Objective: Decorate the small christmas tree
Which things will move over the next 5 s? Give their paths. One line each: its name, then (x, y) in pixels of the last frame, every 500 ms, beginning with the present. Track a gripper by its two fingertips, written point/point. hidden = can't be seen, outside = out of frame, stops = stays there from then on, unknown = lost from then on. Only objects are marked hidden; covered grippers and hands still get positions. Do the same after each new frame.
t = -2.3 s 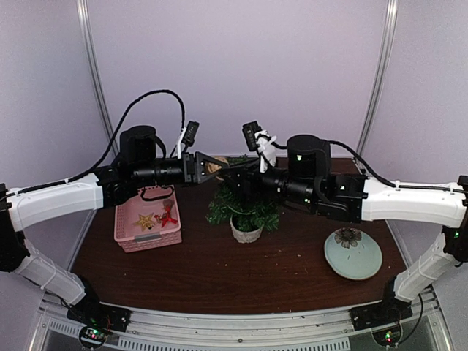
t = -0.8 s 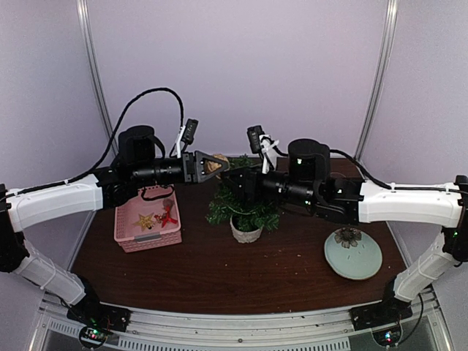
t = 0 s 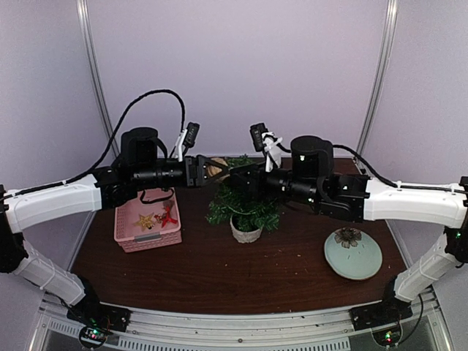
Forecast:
twine ball ornament: (217, 169) (233, 180) (238, 181) (235, 182) (234, 184) (233, 187) (230, 190) (230, 192) (229, 194) (229, 194) (230, 187)
robot's left gripper: (219, 172)/(228, 170) (218, 178)/(229, 177) (207, 176)/(214, 186) (212, 167)/(216, 175) (226, 168)/(229, 176) (229, 175)/(231, 180) (229, 177)/(229, 177) (228, 172)/(230, 177) (231, 173)/(233, 176) (232, 173)/(232, 174) (232, 165)/(232, 165)
robot's right gripper: (232, 171)/(233, 171) (241, 170)/(242, 170) (241, 168)/(241, 168) (237, 161)/(238, 161) (233, 168)/(233, 168) (233, 166)/(233, 166) (232, 166)/(233, 166) (232, 166)/(233, 166) (232, 166)/(232, 166) (229, 169)/(236, 161) (232, 171)/(245, 161)

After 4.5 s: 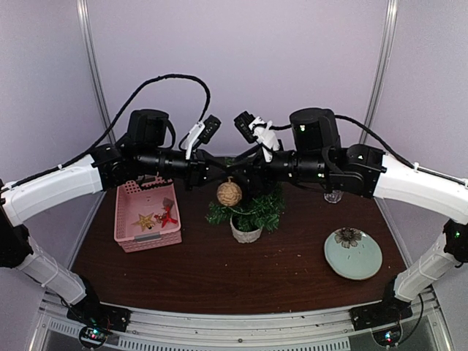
twine ball ornament: (229, 194) (230, 187) (226, 185) (217, 187) (216, 211) (221, 214) (216, 207) (214, 205) (209, 198) (208, 200) (209, 202)
robot's left gripper: (231, 173)/(231, 173) (232, 165)/(232, 165) (227, 165)/(227, 165) (215, 168)/(215, 168) (210, 194)/(210, 194) (214, 199)/(214, 199) (216, 188)/(216, 188) (215, 185)/(215, 185) (215, 183)/(215, 183) (218, 186)/(218, 186) (217, 186)/(220, 188)
robot's right gripper: (228, 170)/(238, 160) (232, 170)/(244, 161) (234, 164)/(235, 164) (230, 169)/(230, 169) (227, 188)/(227, 188) (231, 199)/(231, 199) (233, 187)/(233, 187) (231, 183)/(231, 183) (229, 184)/(229, 184) (231, 187)/(234, 185) (229, 188)/(235, 184)

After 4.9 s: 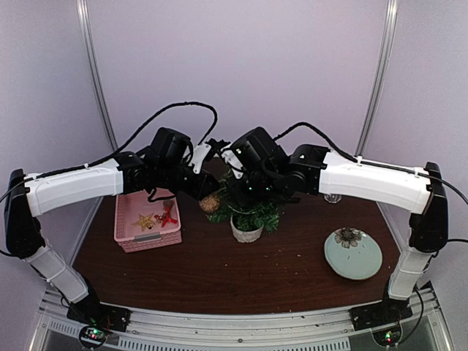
robot's left gripper: (217, 186)/(220, 187) (217, 188)/(221, 189) (217, 190)/(220, 191) (216, 192)/(220, 194) (215, 191)/(218, 192) (214, 196)/(214, 196) (212, 195)/(216, 196) (209, 190)/(216, 192) (197, 186)/(208, 189) (149, 194)/(162, 191) (155, 211)/(164, 212)
robot's right gripper: (229, 188)/(235, 184) (227, 187)/(236, 181) (225, 185)/(235, 179) (226, 185)/(236, 178) (226, 182)/(237, 175) (226, 182)/(237, 175) (226, 182)/(237, 175) (227, 179)/(238, 171) (224, 176)/(242, 164) (233, 170)/(258, 154) (247, 161)/(271, 149)

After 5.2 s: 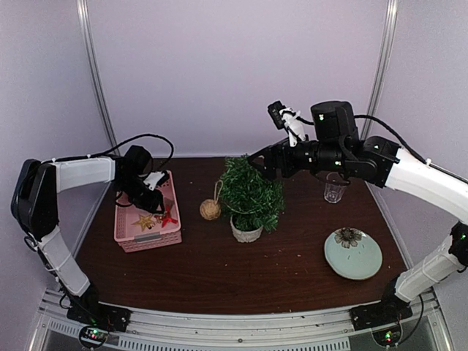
gold berry sprig: (160, 218) (160, 218) (161, 212) (163, 195) (178, 185) (211, 196) (210, 195) (213, 191) (217, 186) (219, 185) (247, 183)
robot's left gripper: (157, 210)/(163, 212) (159, 216)/(163, 218) (162, 216)/(163, 216) (153, 188)/(153, 189) (184, 190)/(184, 191) (209, 193)/(209, 193) (214, 189)/(214, 190) (215, 188)/(215, 188) (216, 183)/(216, 183) (216, 181)/(217, 183) (204, 172)/(214, 184)
robot's right gripper: (249, 160)/(272, 149) (249, 161)/(272, 150) (249, 161)/(272, 150) (247, 161)/(269, 150) (229, 171)/(237, 160) (220, 182)/(222, 173) (216, 186)/(218, 180) (222, 179)/(227, 170) (224, 177)/(228, 173) (224, 176)/(224, 175) (252, 174)/(252, 174)

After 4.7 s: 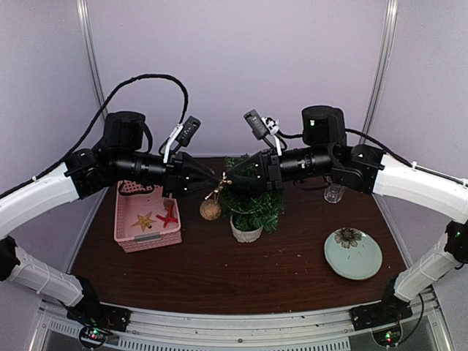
gold berry sprig: (220, 184) (271, 182) (272, 183) (258, 184) (264, 185) (274, 185) (278, 182) (276, 187) (276, 197) (276, 206) (276, 206)
robot's left gripper: (214, 176)/(218, 184) (198, 168)/(213, 179) (197, 170)/(215, 180) (192, 170)/(210, 179) (190, 171)/(209, 180) (190, 172)/(209, 181) (190, 173)/(209, 181) (191, 174)/(210, 183) (189, 173)/(208, 181) (185, 183)/(205, 191) (182, 193)/(202, 200)
robot's right gripper: (228, 175)/(228, 175) (281, 176)/(281, 175) (293, 177)/(293, 177) (269, 170)/(269, 170) (259, 186)/(260, 186) (288, 173)/(288, 173) (283, 176)/(283, 176) (279, 181)/(280, 181) (274, 192)/(275, 191) (268, 186)/(284, 178) (285, 186)/(299, 179)

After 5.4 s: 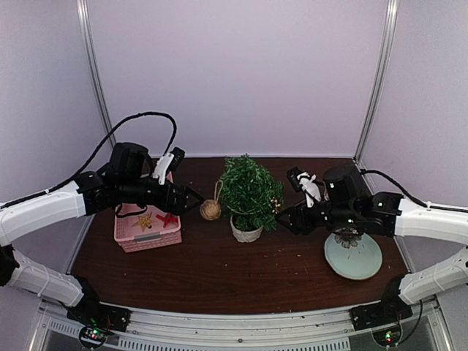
gold berry sprig: (276, 205) (275, 204) (278, 203) (280, 203) (274, 200) (276, 200) (263, 217) (253, 227) (249, 233) stops
robot's left gripper: (183, 193)/(203, 201) (183, 192)/(203, 200) (183, 189)/(203, 198) (186, 183)/(204, 194) (186, 183)/(204, 194) (188, 183)/(204, 196) (226, 188)/(227, 213) (242, 216)/(239, 232) (241, 213)/(238, 229) (241, 223)/(240, 229) (239, 226)/(239, 227)
robot's right gripper: (276, 218)/(286, 212) (272, 214)/(277, 211) (281, 208)/(281, 208) (284, 208)/(284, 208) (274, 208)/(274, 208) (277, 201)/(277, 201) (265, 220)/(265, 219) (257, 235)/(257, 235) (255, 240)/(255, 240) (252, 242)/(252, 241) (252, 245)/(254, 234)

